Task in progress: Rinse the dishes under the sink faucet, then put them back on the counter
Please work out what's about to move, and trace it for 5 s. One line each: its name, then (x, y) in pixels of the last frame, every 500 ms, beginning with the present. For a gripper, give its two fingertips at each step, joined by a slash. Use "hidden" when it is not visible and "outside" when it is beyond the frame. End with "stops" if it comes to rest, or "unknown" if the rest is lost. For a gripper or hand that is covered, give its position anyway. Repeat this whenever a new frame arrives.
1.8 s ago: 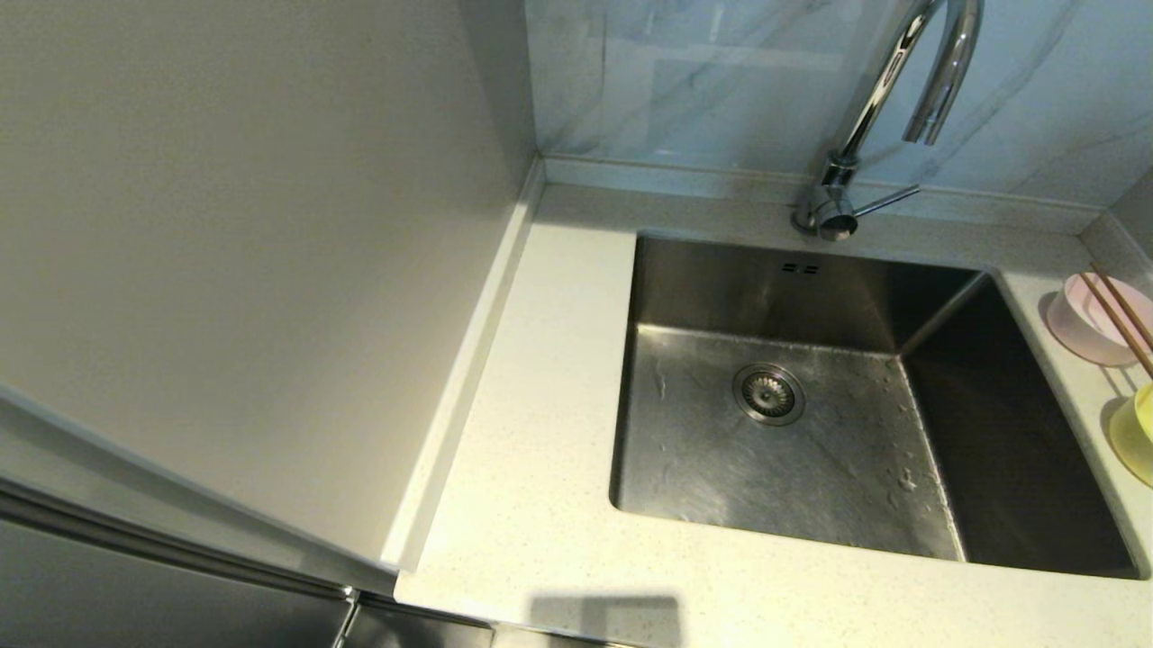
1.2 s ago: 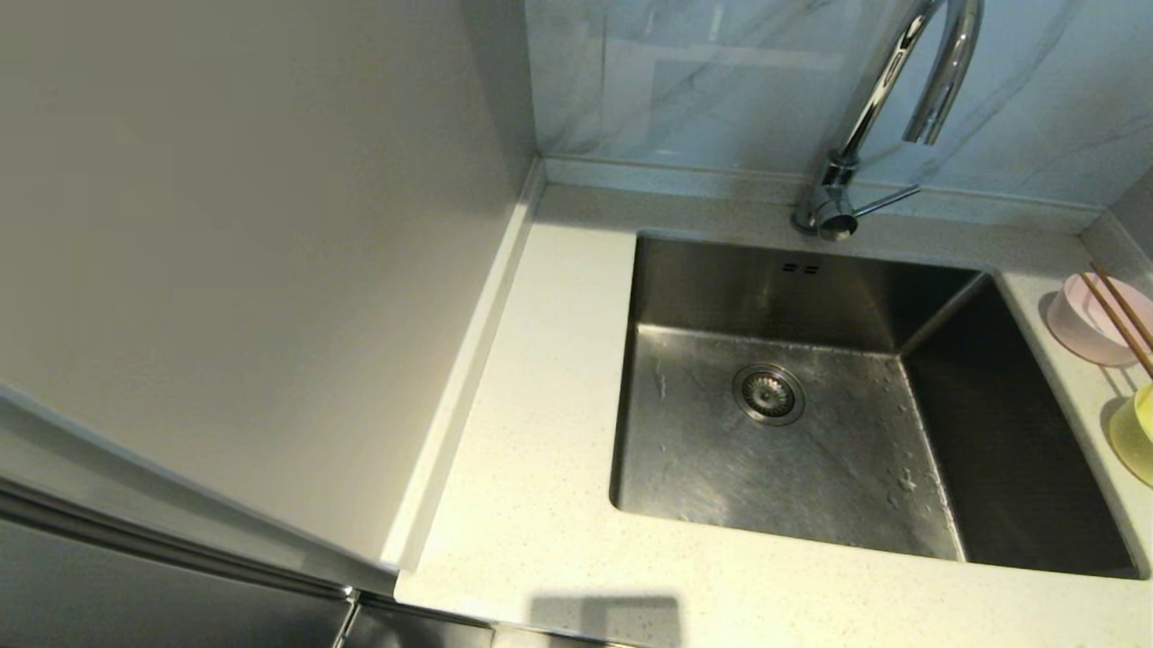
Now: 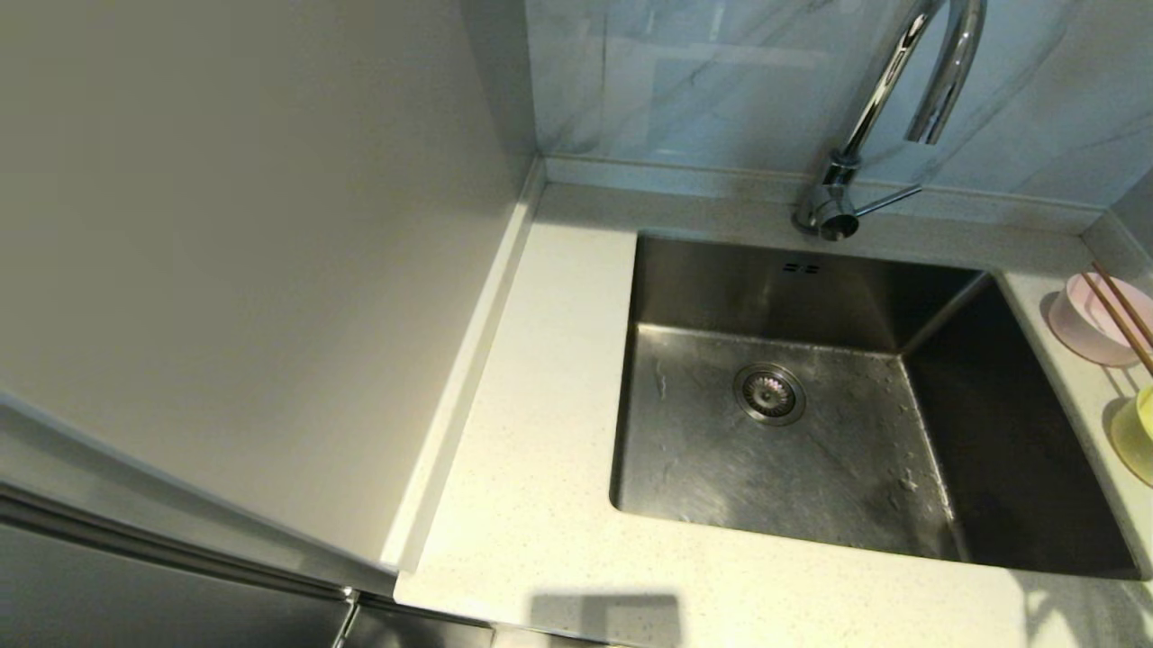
robot's right gripper: outside outside (1112, 314)/outside (1131, 317)/outside (1133, 346)/outside (1102, 373)/outside (1093, 365)/outside (1104, 368)/outside (1102, 379)/outside stops

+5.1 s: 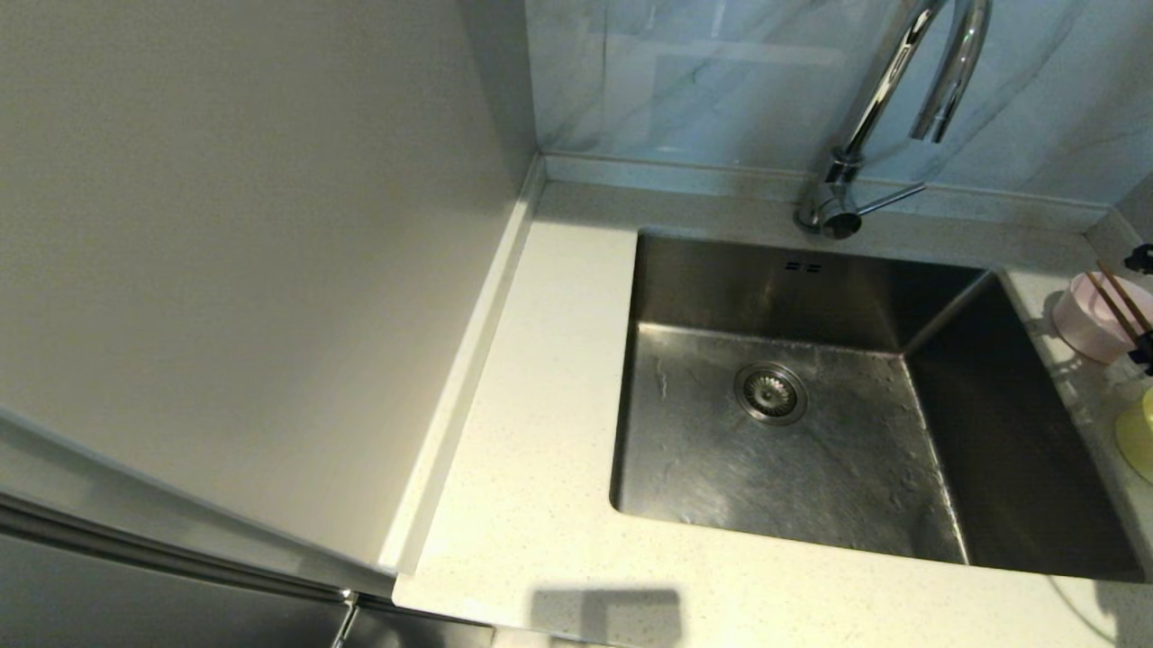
wooden chopstick: (1140, 351) (1140, 351) (1140, 351) (1140, 351) (1142, 347) (1147, 333) (1142, 250) (1075, 333) (995, 383) (971, 400) (928, 402)
wooden chopstick: (1149, 333) (1149, 333) (1149, 333) (1149, 333) (1149, 333) (1149, 328) (1146, 248) (1080, 329) (1000, 384) (977, 402) (933, 404)
robot's right gripper: (1104, 381)/outside (1105, 381)/outside (1107, 382)/outside (1107, 383)/outside (1129, 379)/outside (1151, 371)/outside outside (1084, 346)/(1090, 344) (975, 393)/(981, 393) (955, 411)/(960, 410) (920, 411)/(924, 410)

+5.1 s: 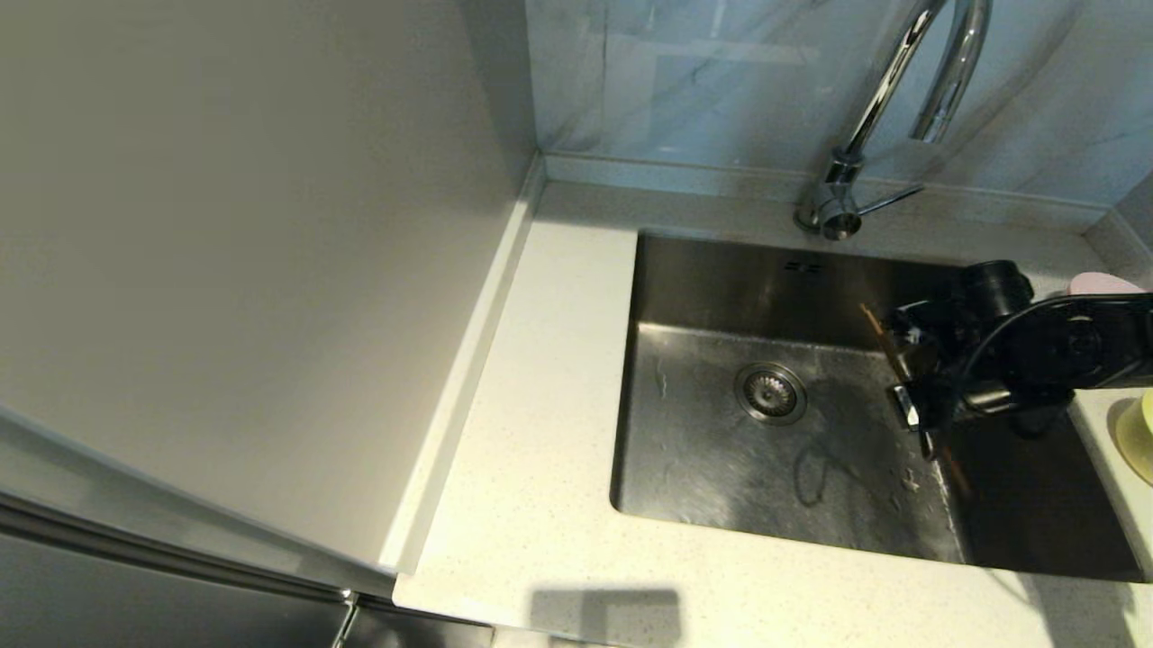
wooden chopstick: (915, 401) (897, 410) (879, 425) (870, 437) stops
wooden chopstick: (919, 403) (900, 412) (886, 427) (886, 441) stops
pink bowl: (1104, 319) (1104, 319) (1104, 319) (1104, 319) (1104, 319) (1104, 319) (1104, 319) (1104, 319) (1105, 319) (1110, 316) (1107, 285)
robot's right gripper: (907, 408)/(911, 407) (893, 427)/(897, 426) (875, 435)/(885, 432) (857, 440)/(903, 428) (905, 365)/(978, 345) (1014, 295)/(1113, 271) (1045, 310)/(1148, 286) (1025, 317)/(1122, 299) (1022, 331)/(1107, 315) (1069, 314)/(1072, 314) (1055, 297)/(1058, 296)

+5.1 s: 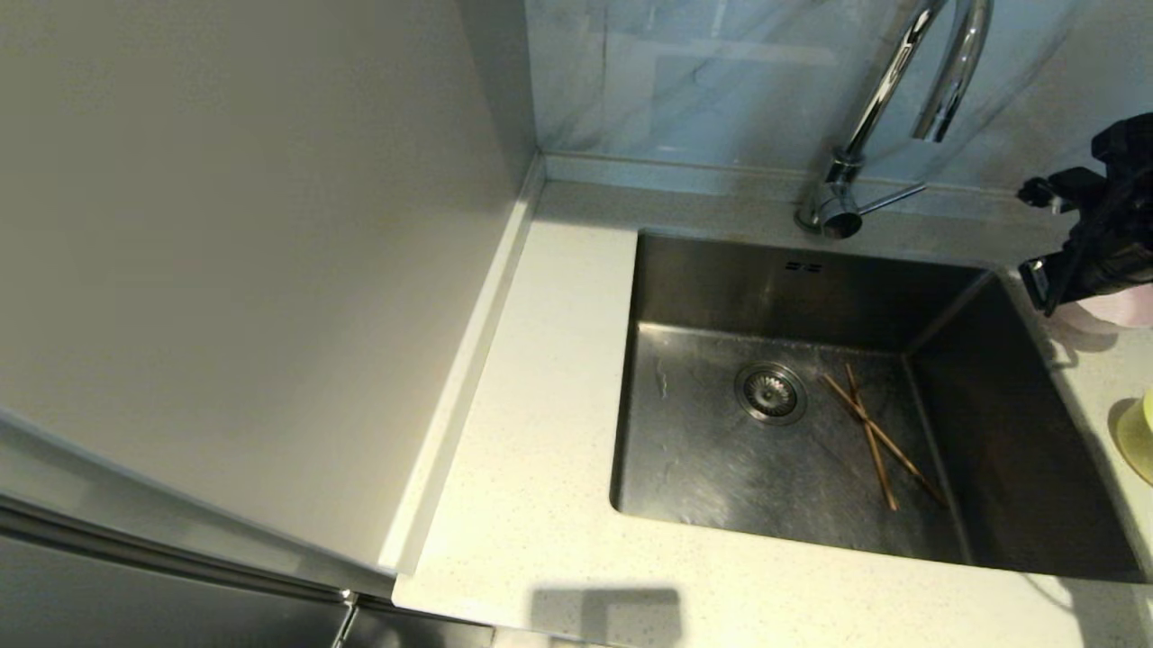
pink bowl: (1106, 281) (986, 293) (931, 359) (874, 392) (832, 427) (822, 443) stops
robot's right gripper: (1046, 292)/(1048, 292) (928, 299)/(930, 298) (880, 377)/(881, 376) (819, 409)/(820, 408) (787, 435)/(789, 434) (764, 444)/(799, 427) (794, 406)/(795, 406) (887, 347)/(904, 340) (1031, 347)/(1105, 325) (1089, 376)/outside (1106, 397)/outside

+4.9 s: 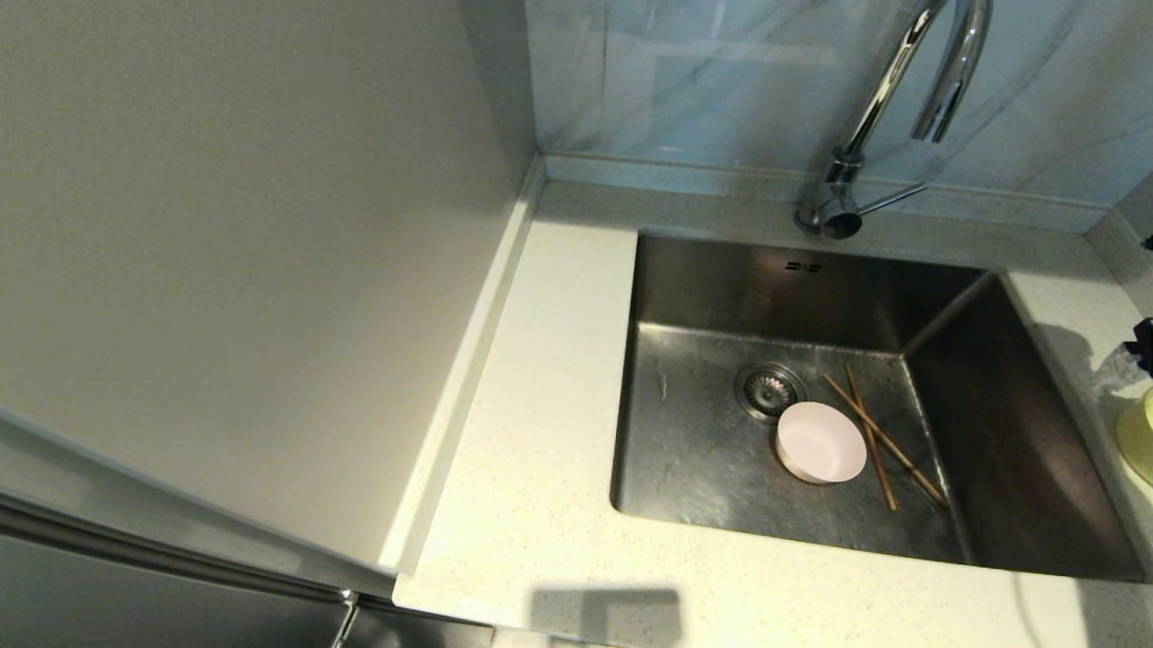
yellow bowl: (1148, 437) (1148, 437) (1148, 437) (1151, 443) hidden hidden (978, 371) (868, 369) (790, 363) (760, 362) (746, 372)
robot's right gripper: (1098, 389)/outside (1106, 420)/outside (1103, 434)/outside (1145, 443)/(1149, 443) (1140, 427)/(1143, 427) (1035, 387)/(1037, 387) (922, 384)/(924, 383) (814, 384)/(815, 383) (749, 375)/(751, 374) (723, 374)/(725, 374) (712, 380)/(713, 379)

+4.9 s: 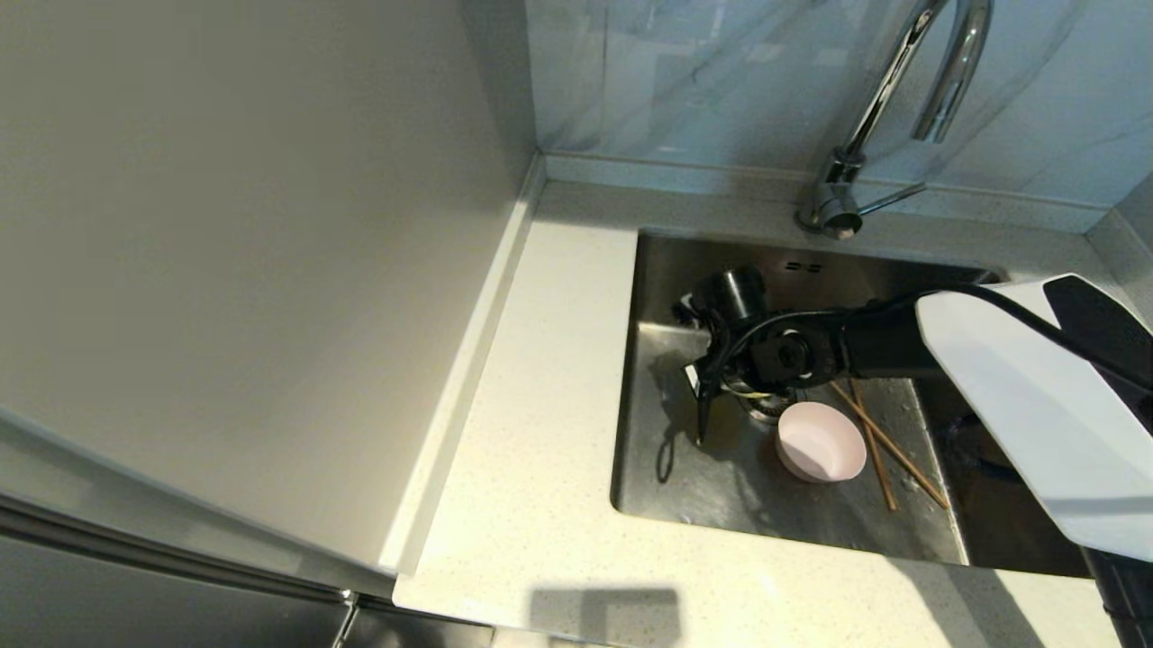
pink bowl: (822, 443) (828, 447) (841, 455) stops
yellow bowl: (744, 364) (752, 393) (755, 405) stops
robot's right gripper: (709, 369)/(711, 368) (725, 406)/(726, 406) (727, 418)/(729, 418) (715, 433)/(745, 418) (727, 404)/(779, 379) (857, 367)/(938, 343) (970, 270)/(1036, 260) (985, 210)/(987, 210) (942, 190)/(944, 191) (948, 169)/(950, 171) (941, 173)/(942, 174)

